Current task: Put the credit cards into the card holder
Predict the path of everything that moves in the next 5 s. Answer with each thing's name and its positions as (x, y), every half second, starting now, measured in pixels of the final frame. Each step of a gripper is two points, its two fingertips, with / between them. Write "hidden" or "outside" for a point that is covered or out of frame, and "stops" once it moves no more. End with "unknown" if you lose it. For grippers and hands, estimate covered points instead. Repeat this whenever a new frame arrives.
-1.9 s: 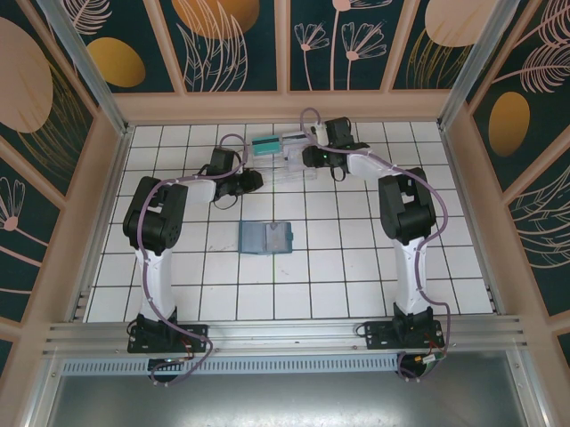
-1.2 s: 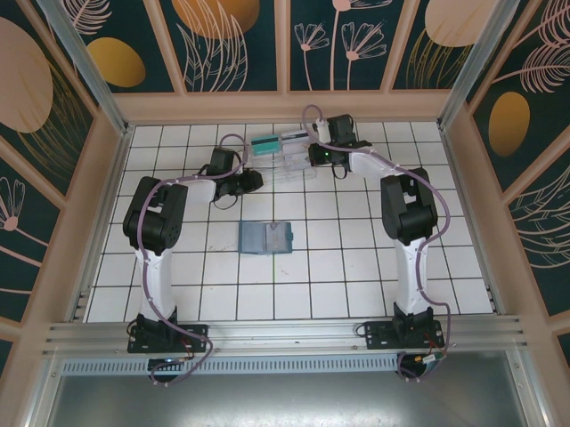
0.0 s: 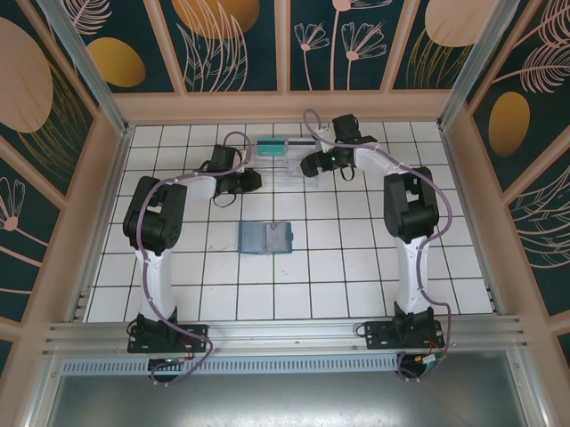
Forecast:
white floral card: (301, 166) (299, 170) (298, 173) (297, 171) (297, 166) (299, 162) (299, 160) (301, 160) (303, 159) (305, 159) (302, 184)
robot's right gripper: (305, 168)/(327, 159) (299, 174)/(321, 163) (296, 174)/(317, 162) (294, 175)/(316, 162) (299, 167)/(321, 157) (304, 159)/(322, 151) (308, 157)/(318, 153) (312, 156)/(316, 154) (311, 159)/(311, 159) (313, 161)/(313, 161) (310, 178)/(310, 178)

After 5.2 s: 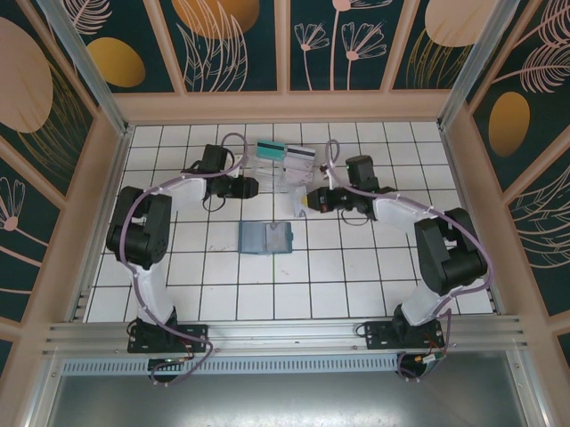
white floral card: (299, 202) (276, 234) (276, 233) (276, 233) (277, 233) (275, 234) (273, 235) (269, 236) (265, 237) (262, 238) (260, 238)
robot's left gripper: (244, 189)/(256, 190) (233, 229)/(243, 227) (240, 242)/(242, 241) (242, 244)/(244, 243) (243, 244)/(244, 243) (243, 244)/(244, 243) (243, 244)/(244, 243) (244, 244)/(245, 244) (243, 245)/(244, 244) (241, 237)/(247, 235) (247, 210)/(250, 210)
robot's right gripper: (304, 201)/(304, 201) (280, 232)/(280, 232) (277, 232)/(278, 232) (279, 231)/(279, 231) (284, 230)/(284, 230) (277, 232)/(277, 233) (277, 234)/(277, 234) (272, 235)/(272, 235) (262, 235)/(264, 235) (269, 230)/(279, 230) (287, 249)/(293, 250)

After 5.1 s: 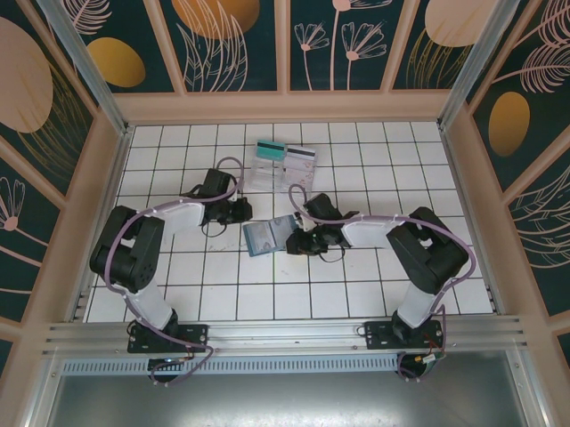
white floral card: (260, 238) (271, 242) (277, 239) (282, 235) stops
robot's left gripper: (249, 214)/(251, 214) (252, 253)/(252, 253) (277, 250)/(278, 249) (265, 205)/(272, 204) (232, 179)/(248, 175) (244, 179)/(258, 176) (248, 183)/(260, 180) stops
robot's right gripper: (288, 251)/(294, 251) (278, 224)/(283, 224) (272, 219)/(278, 219) (305, 172)/(323, 171) (307, 180)/(329, 176) (297, 177)/(319, 172) (299, 179)/(318, 174) (305, 174)/(319, 171) (308, 168)/(318, 166) (307, 165)/(316, 163) (301, 155)/(311, 150)

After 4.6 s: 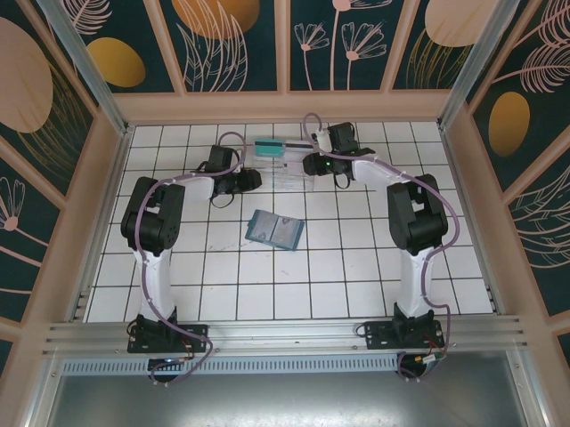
robot's right gripper: (306, 165)/(316, 163) (300, 152)/(309, 147) (299, 167)/(307, 163) (302, 165)/(311, 160) (303, 163)/(311, 157) (302, 162)/(307, 157) (300, 163)/(306, 158) (300, 169)/(305, 165) (309, 171)/(321, 165) (310, 150)/(329, 145) (302, 151)/(320, 146)

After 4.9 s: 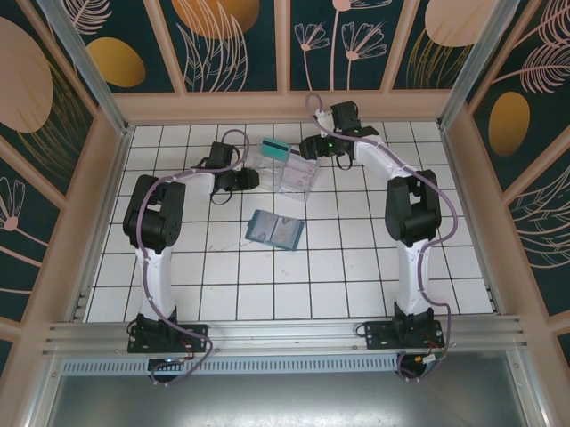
clear acrylic card stand: (284, 169) (285, 168) (285, 168) (285, 167) (285, 167) (285, 165) (286, 163) (288, 160) stops
teal card with black stripe: (275, 149) (276, 149) (276, 149) (276, 149) (276, 149) (277, 146) (278, 143) (282, 138) (284, 136) stops
white card with black stripe: (303, 158) (303, 157) (304, 156) (304, 156) (304, 156) (305, 153) (306, 150) (309, 147) stops
white floral card: (298, 175) (299, 175) (300, 175) (300, 174) (300, 174) (301, 173) (301, 170) (301, 167) stops
robot's right gripper: (303, 150)/(321, 145) (301, 154)/(319, 149) (301, 153)/(316, 149) (304, 146)/(318, 142) (300, 150)/(317, 145) (300, 152)/(316, 146) (307, 147)/(317, 144) (311, 142)/(317, 141) (312, 142)/(316, 140) (315, 146)/(321, 144) (320, 149)/(325, 148)

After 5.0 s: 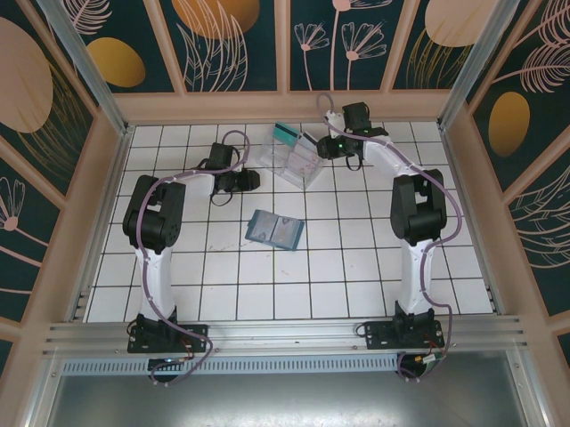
robot's left gripper: (248, 183)/(257, 182) (248, 183)/(257, 182) (248, 183)/(257, 182) (248, 183)/(257, 182) (248, 183)/(257, 182) (248, 183)/(257, 182) (248, 183)/(257, 182) (248, 183)/(257, 182) (254, 179)/(262, 177) (269, 157)/(275, 153) (285, 156)/(290, 151)
robot's right gripper: (320, 149)/(325, 148) (322, 147)/(326, 146) (323, 144)/(323, 144) (324, 143)/(325, 143) (322, 145)/(323, 145) (319, 149)/(320, 149) (321, 148)/(322, 148) (320, 152)/(321, 152) (317, 154)/(318, 154) stops

